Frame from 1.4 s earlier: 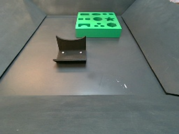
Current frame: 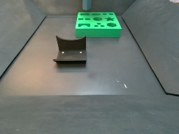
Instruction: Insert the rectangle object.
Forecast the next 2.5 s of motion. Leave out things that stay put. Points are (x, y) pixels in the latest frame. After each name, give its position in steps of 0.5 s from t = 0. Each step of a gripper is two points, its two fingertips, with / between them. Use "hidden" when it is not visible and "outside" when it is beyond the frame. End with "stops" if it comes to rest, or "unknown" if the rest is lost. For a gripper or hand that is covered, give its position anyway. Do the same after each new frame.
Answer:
robot gripper: outside (89, 1)/(87, 0) (89, 4)/(89, 2) (87, 4)/(87, 2) (84, 5)/(85, 3) (82, 5)/(83, 3)

